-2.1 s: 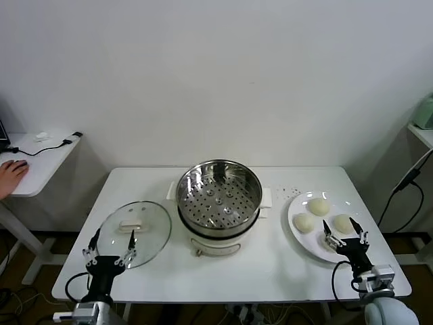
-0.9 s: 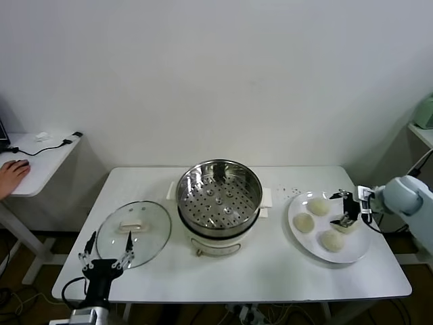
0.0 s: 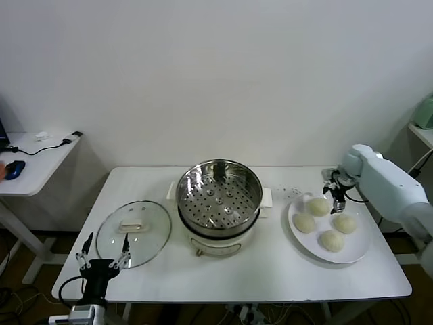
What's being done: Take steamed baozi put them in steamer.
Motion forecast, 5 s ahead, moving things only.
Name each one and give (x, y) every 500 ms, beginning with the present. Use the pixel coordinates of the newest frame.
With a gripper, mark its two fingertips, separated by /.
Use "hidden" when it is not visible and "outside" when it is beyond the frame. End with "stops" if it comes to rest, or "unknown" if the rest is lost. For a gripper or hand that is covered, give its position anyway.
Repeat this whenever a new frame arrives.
white baozi: (319, 207) (319, 207) (317, 206) (312, 197) (294, 170) (242, 153) (220, 175) (218, 186) stops
robot's left gripper: (91, 231)/(125, 232) (89, 236)/(124, 236) (90, 237)/(124, 237) (89, 238)/(123, 239) (90, 239)/(124, 240) (92, 241)/(126, 243) (87, 243)/(122, 244) (88, 245)/(123, 246) (89, 247)/(123, 249) (89, 241)/(124, 243) (91, 239)/(126, 241)
robot's right gripper: (321, 196)/(328, 216) (318, 198)/(324, 218) (318, 201)/(322, 215) (315, 193)/(321, 206) (276, 151)/(288, 161) (223, 157)/(239, 161) (211, 181)/(227, 181) (210, 187)/(228, 186) (214, 174)/(238, 175) (260, 149)/(277, 167) (310, 184)/(317, 205)

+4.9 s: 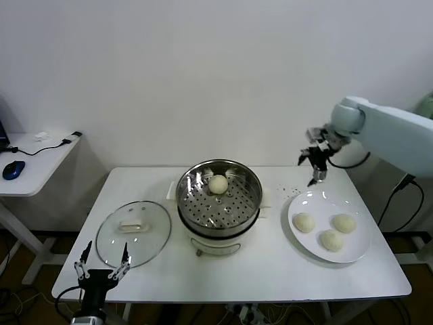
white baozi: (304, 223) (304, 223) (304, 223) (304, 221) (298, 211) (261, 180) (229, 159) (215, 181) (202, 201) stops
robot's left gripper: (91, 239)/(125, 241) (91, 242)/(125, 244) (90, 247)/(125, 248) (92, 248)/(126, 249) (92, 249)/(126, 251) (97, 247)/(131, 250) (98, 244)/(131, 247) (99, 244)/(132, 248) (99, 246)/(133, 250) (101, 245)/(135, 248) (104, 241)/(137, 244)
robot's right gripper: (308, 178)/(315, 200) (308, 208)/(314, 229) (304, 214)/(309, 234) (303, 218)/(306, 232) (303, 198)/(305, 211) (267, 152)/(268, 165) (215, 162)/(216, 176) (204, 190)/(205, 204) (203, 194)/(205, 213) (214, 176)/(218, 198) (274, 173)/(281, 195)

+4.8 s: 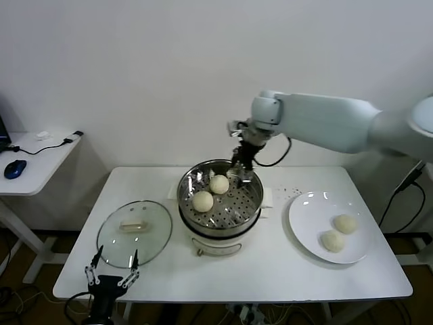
white baozi: (332, 240) (332, 240) (332, 240) (332, 240) (332, 239) (320, 214) (286, 175) (240, 182) (225, 205) (220, 218) (219, 217)
robot's left gripper: (102, 243)/(136, 247) (103, 239)/(137, 243) (102, 242)/(136, 245) (102, 244)/(135, 248) (101, 244)/(134, 248) (99, 246)/(133, 250) (99, 247)/(133, 251) (98, 250)/(132, 254) (95, 253)/(129, 256) stops
robot's right gripper: (247, 168)/(253, 190) (311, 196)/(318, 219) (333, 225)/(341, 248) (329, 230)/(336, 254) (330, 235)/(336, 251) (318, 214)/(327, 229) (270, 167)/(286, 175) (224, 186)/(242, 187) (214, 216)/(232, 215) (209, 222)/(233, 219) (215, 196)/(241, 199)

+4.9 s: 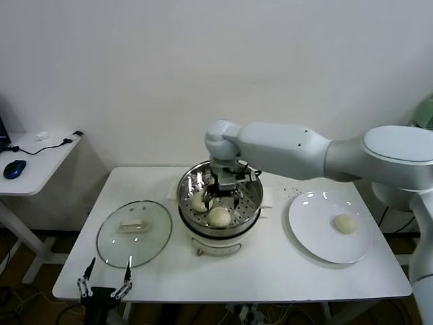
white baozi: (345, 223) (345, 223) (345, 223) (345, 223) (345, 223) (345, 223) (334, 208) (310, 179) (265, 162) (241, 177) (235, 196)
robot's left gripper: (94, 256)/(128, 259) (97, 252)/(131, 255) (97, 253)/(130, 256) (98, 253)/(131, 256) (100, 251)/(133, 255) (100, 252)/(133, 256) (101, 253)/(134, 257) (105, 251)/(138, 255) (109, 249)/(142, 253) (108, 247)/(141, 252) (106, 249)/(138, 254)
robot's right gripper: (211, 206)/(238, 205) (261, 168)/(279, 187) (322, 188)/(332, 210) (346, 210)/(354, 232) (347, 213)/(353, 235) (345, 218)/(351, 235) (343, 216)/(347, 229) (309, 173)/(312, 186) (263, 150)/(265, 164) (240, 177)/(243, 191) (239, 193)/(241, 207)

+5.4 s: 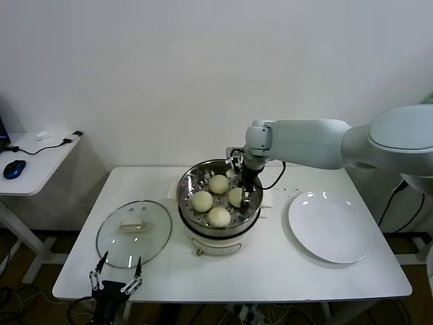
glass lid with white handle: (134, 234) (134, 234) (134, 234) (134, 234) (134, 234) (134, 234) (134, 234) (134, 234) (134, 234) (131, 233) (123, 229)
robot's left gripper: (107, 250)/(139, 255) (106, 250)/(139, 255) (103, 245)/(136, 250) (96, 240)/(130, 245) (85, 233)/(121, 239) (100, 223)/(118, 240) (122, 220)/(129, 238) (126, 213)/(130, 230) (129, 204)/(133, 220) (132, 204)/(135, 214) (129, 207)/(129, 209)
robot's right gripper: (241, 191)/(243, 208) (241, 185)/(243, 206) (244, 158)/(245, 180) (252, 140)/(242, 162) (281, 147)/(263, 162) (312, 177)/(290, 186) (331, 199)/(307, 205) (338, 208)/(314, 212) (342, 209)/(317, 213) stops

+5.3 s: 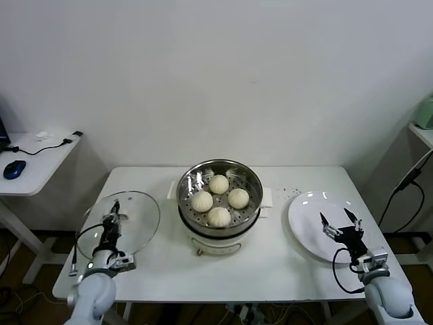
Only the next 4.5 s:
glass lid with white handle: (118, 227) (110, 206) (137, 192) (188, 188) (219, 190) (220, 193) stops
robot's left gripper: (119, 202)/(120, 203) (101, 180)/(102, 182) (133, 155)/(134, 157) (188, 157)/(188, 159) (217, 157)/(217, 159) (220, 161)/(221, 163) (221, 166)/(221, 167) (221, 168)/(221, 170) (219, 163)/(220, 178) (197, 163)/(204, 184)
robot's right gripper: (343, 210)/(318, 215) (340, 206)/(316, 211) (334, 202)/(311, 207) (340, 201)/(316, 206) (345, 202)/(321, 207) stops

